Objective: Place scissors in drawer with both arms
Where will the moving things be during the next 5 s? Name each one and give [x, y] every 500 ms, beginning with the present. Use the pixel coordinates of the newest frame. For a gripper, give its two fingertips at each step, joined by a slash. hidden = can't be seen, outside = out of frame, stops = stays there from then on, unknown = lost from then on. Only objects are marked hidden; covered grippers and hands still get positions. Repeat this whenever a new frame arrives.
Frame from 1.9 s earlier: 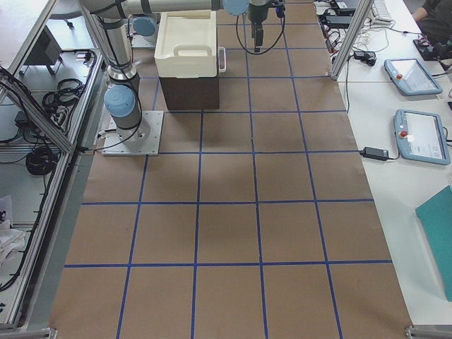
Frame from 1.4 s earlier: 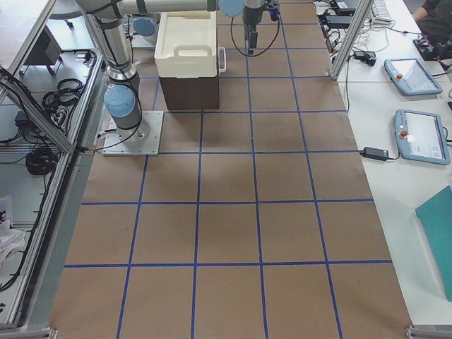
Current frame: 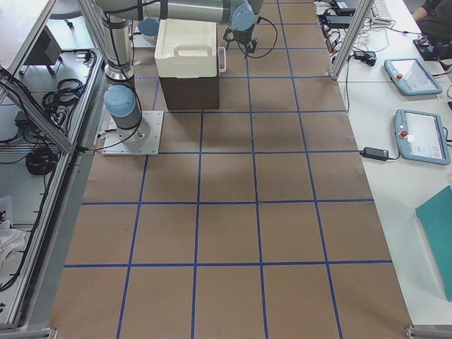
robot's left gripper: outside outside outside outside outside [252, 4]/[239, 2] [252, 7]/[239, 6] [251, 10]/[238, 10] stops
robot's right gripper: [228, 49]/[244, 57] [230, 54]/[247, 59] [228, 56]/[245, 60] [226, 58]/[243, 61] [225, 59]/[242, 62] [222, 59]/[238, 63] [221, 60]/[237, 64] [222, 61]/[238, 65] [225, 62]/[241, 65] stops

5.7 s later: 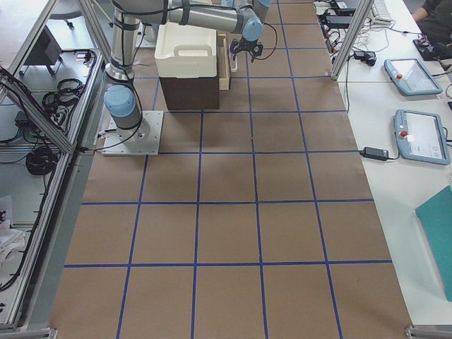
wooden drawer with white handle: [210, 63] [212, 63] [214, 63] [216, 63] [219, 63] [222, 63] [224, 63] [226, 63] [228, 63] stops
robot's left gripper: [250, 13]/[238, 13] [249, 14]/[240, 14] [248, 14]/[242, 14] [249, 10]/[244, 10] outside/[246, 0] outside outside outside/[253, 0] [254, 2]/[248, 2] stops
robot's right gripper: [236, 60]/[252, 62] [238, 60]/[254, 62] [239, 60]/[256, 62] [242, 61]/[258, 62] [244, 60]/[261, 61] [246, 59]/[263, 60] [248, 61]/[265, 62] [251, 60]/[267, 61] [253, 60]/[269, 61] [254, 60]/[271, 60] [256, 61]/[273, 61]

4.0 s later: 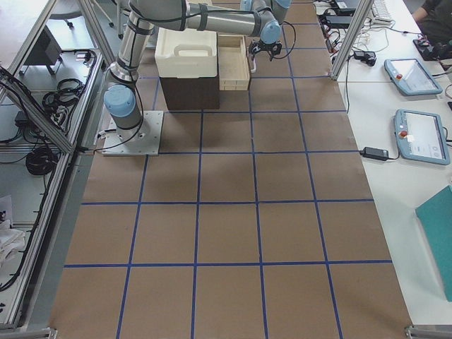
orange-handled scissors: hidden hidden hidden hidden hidden hidden [241, 32] [240, 37] [238, 45] [237, 51] [236, 55]
robot's left gripper: [254, 2]/[248, 2] outside/[246, 0] outside [253, 0]/[246, 1] [251, 7]/[245, 8] [248, 14]/[241, 15] [244, 27]/[237, 28] [244, 39]/[237, 39] [241, 46]/[234, 46] [239, 53]/[232, 52] [238, 56]/[231, 55]
robot's right gripper: [253, 60]/[269, 61] [255, 60]/[271, 60] [256, 61]/[273, 61] [258, 60]/[274, 60] [261, 54]/[278, 54] [265, 46]/[284, 48] [254, 47]/[275, 52] [249, 51]/[269, 62] [252, 49]/[265, 65] [254, 46]/[264, 61] [254, 46]/[264, 60]

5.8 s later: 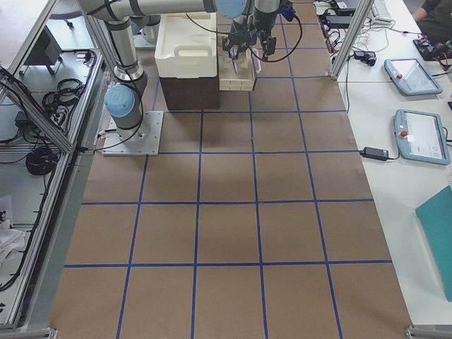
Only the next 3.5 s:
robot's left gripper: [236, 59]/[229, 58] [240, 58]/[226, 57] [242, 55]/[225, 54] [248, 41]/[230, 42] [259, 12]/[244, 20] outside outside outside
robot's right gripper: [254, 46]/[264, 60] [254, 46]/[264, 60] [254, 46]/[264, 60] [254, 46]/[264, 60] [254, 45]/[263, 60] [253, 41]/[261, 55] stops

